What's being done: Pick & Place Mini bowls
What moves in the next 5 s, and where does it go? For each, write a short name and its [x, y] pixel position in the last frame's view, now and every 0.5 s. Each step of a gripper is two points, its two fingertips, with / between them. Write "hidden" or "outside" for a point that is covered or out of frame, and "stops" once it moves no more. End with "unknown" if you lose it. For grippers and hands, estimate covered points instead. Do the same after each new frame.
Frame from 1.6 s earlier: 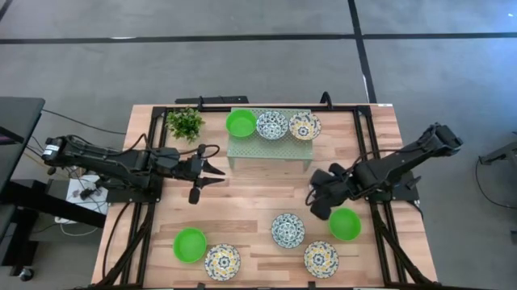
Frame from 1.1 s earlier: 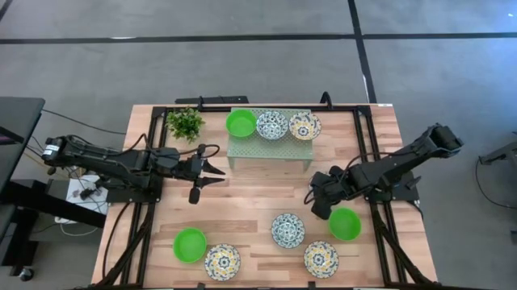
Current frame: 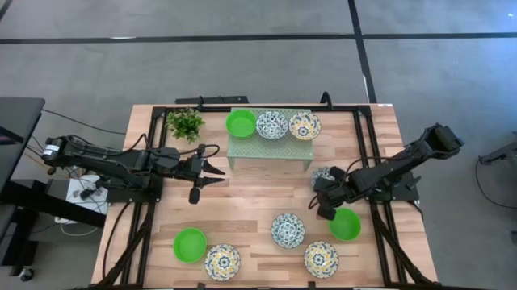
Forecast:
blue patterned bowl: [326, 182] [301, 171] [281, 150] [276, 128] [270, 122] hidden hidden hidden hidden hidden [272, 125]
robot's right gripper: [319, 196]/[320, 194] [302, 210]/[303, 209] [278, 166]/[278, 166] [271, 136]/[271, 135] [269, 140]/[269, 139] [269, 137]/[269, 137] [269, 140]/[269, 139] stops

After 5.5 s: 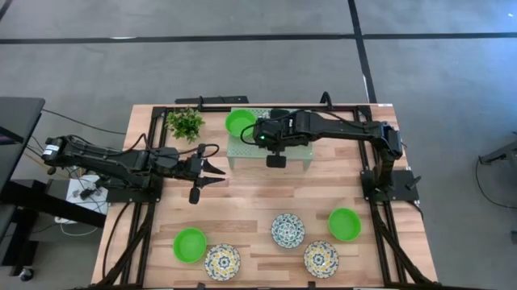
blue patterned bowl: [288, 230] [288, 230] [288, 230] [288, 230] [288, 230] [288, 230] [288, 230] [286, 232] [267, 220] [263, 156] [273, 118]
robot's right gripper: [270, 142]/[270, 139] [269, 144]/[269, 141] [275, 159]/[274, 156] [305, 184]/[305, 181] [299, 190]/[299, 187] [291, 211]/[291, 204] [285, 220]/[285, 212] [285, 218]/[285, 218] [263, 206]/[263, 206] [268, 140]/[268, 139] [282, 105]/[282, 105]

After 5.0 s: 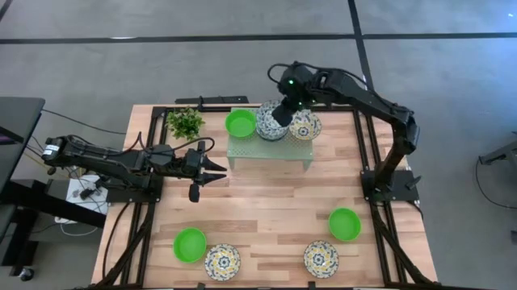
green bowl: [344, 224] [344, 224] [344, 224] [344, 224] [344, 224] [344, 224] [344, 224] [344, 224] [344, 224] [340, 222] [321, 211]
robot's right gripper: [282, 105]/[282, 105] [279, 113]/[279, 113] [281, 111]/[282, 110] [279, 116]/[281, 113] [280, 115]/[282, 111] [288, 130]/[290, 126] [305, 140]/[306, 136] [321, 179]/[322, 175] [333, 203]/[334, 199] [341, 213]/[341, 208] [343, 211]/[343, 207]

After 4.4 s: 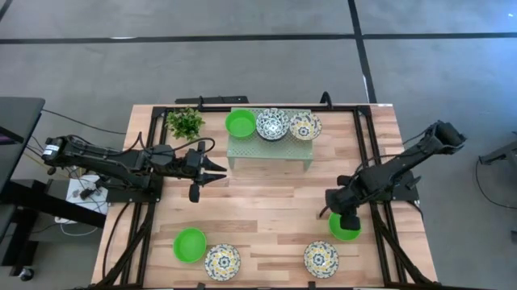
green bowl: [344, 224] [325, 213] [306, 202] [287, 192] [280, 194] [274, 195] [268, 196] [265, 196] [258, 189] [239, 155] [232, 130]
robot's left gripper: [227, 171]/[226, 176] [227, 171]/[226, 175] [233, 175]/[232, 180] [239, 189]/[237, 194] [260, 196]/[255, 205] [266, 203]/[262, 209] [263, 204]/[260, 208] [261, 206]/[260, 206] [256, 210]/[256, 210] [238, 171]/[238, 171] [234, 139]/[234, 139]
robot's right gripper: [340, 212]/[340, 208] [343, 211]/[343, 207] [334, 211]/[334, 211] [295, 185]/[295, 185] [295, 194]/[295, 194] [286, 191]/[286, 191] [281, 191]/[281, 191] [275, 191]/[278, 188] [283, 188]/[286, 184] [311, 186]/[314, 181] [326, 161]/[330, 156]

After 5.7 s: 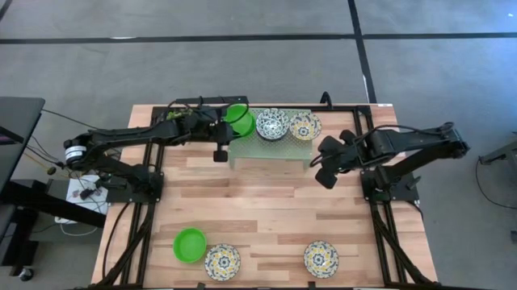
green bowl: [190, 245] [190, 245] [190, 245] [190, 245] [190, 245] [190, 245] [190, 244] [189, 242] [188, 241] [199, 230] [217, 201]
robot's left gripper: [241, 136]/[241, 137] [241, 135]/[241, 138] [242, 133]/[242, 140] [237, 145]/[237, 155] [217, 182]/[216, 191] [194, 215]/[192, 224] [191, 222]/[190, 230] [192, 224]/[190, 231] [191, 227]/[191, 227] [202, 216]/[202, 216] [216, 187]/[216, 187]
robot's right gripper: [320, 162]/[323, 157] [320, 162]/[323, 157] [320, 162]/[323, 157] [320, 161]/[323, 156] [315, 157]/[318, 152] [308, 164]/[313, 155] stops

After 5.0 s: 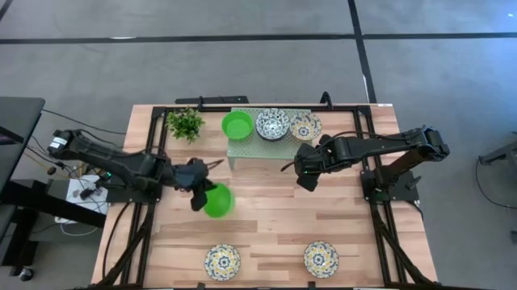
green bowl: [217, 201] [227, 157] [229, 140] [231, 122] [233, 123] [233, 126] [234, 127] [236, 127] stops
robot's left gripper: [216, 187]/[216, 187] [220, 144]/[220, 145] [214, 116]/[214, 116] [222, 116]/[222, 116] [221, 114]/[222, 115] [221, 113]/[224, 115] [216, 124]/[216, 125] [217, 138]/[217, 138] [224, 136]/[224, 136] [226, 146]/[226, 146] [224, 158]/[224, 161]
robot's right gripper: [306, 167]/[311, 158] [305, 167]/[310, 159] [305, 167]/[310, 159] [304, 167]/[308, 159] [304, 167]/[308, 159] [304, 167]/[308, 159] [304, 167]/[308, 159] [302, 167]/[307, 159] [302, 167]/[307, 159] [301, 173]/[305, 166] [310, 207]/[313, 200]

